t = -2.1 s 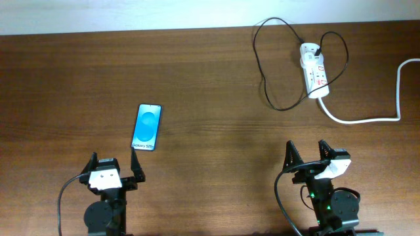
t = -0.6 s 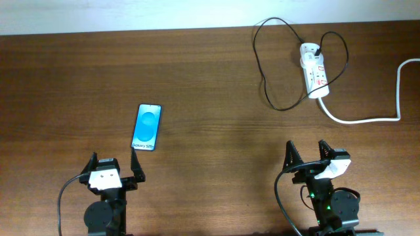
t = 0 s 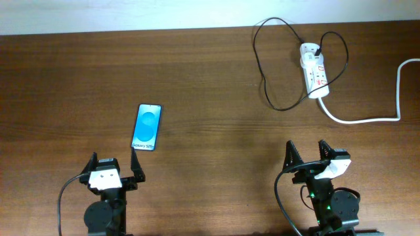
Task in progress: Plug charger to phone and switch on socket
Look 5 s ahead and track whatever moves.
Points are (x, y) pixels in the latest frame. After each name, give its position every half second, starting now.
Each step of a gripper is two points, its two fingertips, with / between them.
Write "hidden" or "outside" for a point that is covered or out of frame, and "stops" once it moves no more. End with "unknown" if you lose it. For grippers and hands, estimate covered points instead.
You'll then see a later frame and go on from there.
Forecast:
robot's left gripper: (96, 155)/(132, 149) (104, 152)/(139, 150) (105, 151)/(140, 150) (104, 152)/(140, 150) (99, 155)/(137, 153) (102, 151)/(138, 150) (108, 158)/(142, 156) (114, 159)/(148, 159) (110, 148)/(145, 148) (112, 135)/(146, 135) (118, 134)/(149, 134)

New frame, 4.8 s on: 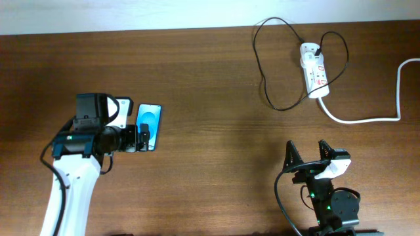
robot's left gripper: (116, 137)/(148, 137) (120, 131)/(151, 133) (124, 127)/(153, 129) (127, 123)/(155, 125) (129, 123)/(156, 125) (130, 117)/(158, 120) (129, 114)/(157, 117) (129, 111)/(157, 115) (133, 119)/(160, 122) (132, 123)/(159, 126) (132, 125)/(159, 128)

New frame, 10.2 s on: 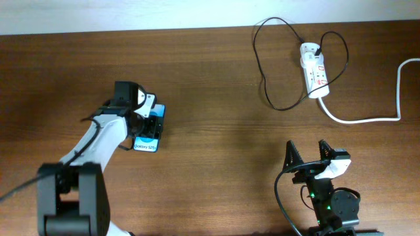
blue-screen smartphone: (150, 128) (164, 123) (185, 128) (201, 133) (204, 133) (204, 131) (204, 128) (209, 119) (215, 110) (213, 108) (210, 107)
robot's left gripper: (139, 128)/(161, 130) (150, 121)/(172, 123) (178, 128)/(199, 131) (192, 135)/(212, 133) (195, 138)/(215, 133) (196, 141)/(216, 135) (192, 134)/(212, 125) (210, 124)/(224, 109) (210, 118)/(220, 97) stops

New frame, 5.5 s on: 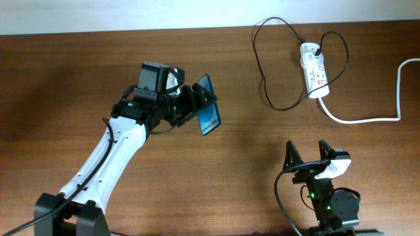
blue-screen smartphone: (207, 105) (190, 118) (178, 128) (180, 129) (183, 130) (185, 130) (190, 119) (196, 107) (202, 102) (207, 96) (214, 89)
robot's left gripper: (197, 111)/(213, 98) (171, 130)/(192, 122) (166, 133)/(189, 125) (169, 133)/(191, 125) (172, 134)/(194, 126) (175, 135)/(196, 126) (179, 133)/(198, 121) (190, 113)/(201, 92) (198, 109)/(207, 86) (201, 104)/(209, 82) (203, 105)/(210, 83)
robot's right gripper: (290, 142)/(319, 142) (290, 142)/(319, 142) (282, 145)/(307, 142) (260, 167)/(270, 158) (272, 168)/(296, 160) (269, 164)/(296, 168) (251, 146)/(271, 151) (221, 128)/(243, 124) (203, 108)/(217, 105) (205, 105)/(210, 104) (208, 98)/(209, 98)

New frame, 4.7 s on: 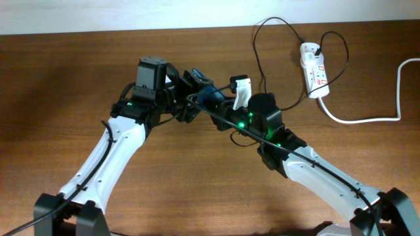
blue-screen smartphone: (209, 94) (218, 86) (226, 79) (234, 96) (223, 97) (212, 98) (203, 99) (203, 98) (193, 100) (187, 114) (183, 128)
robot's left gripper: (202, 105)/(210, 82) (202, 105)/(210, 83) (210, 84)/(221, 60) (180, 102)/(198, 90) (193, 106)/(194, 87) (201, 103)/(198, 89) (197, 92)/(197, 90) (198, 90)/(198, 89) (193, 94)/(193, 94) (177, 107)/(177, 106) (182, 118)/(182, 117)
robot's right gripper: (204, 101)/(210, 99) (208, 98)/(208, 98) (229, 82)/(229, 82) (238, 96)/(238, 96) (228, 93)/(228, 94) (210, 96)/(210, 96) (206, 100)/(206, 100) (206, 99)/(206, 100) (202, 89)/(207, 115) (221, 108)/(238, 125) (250, 86)/(281, 95)

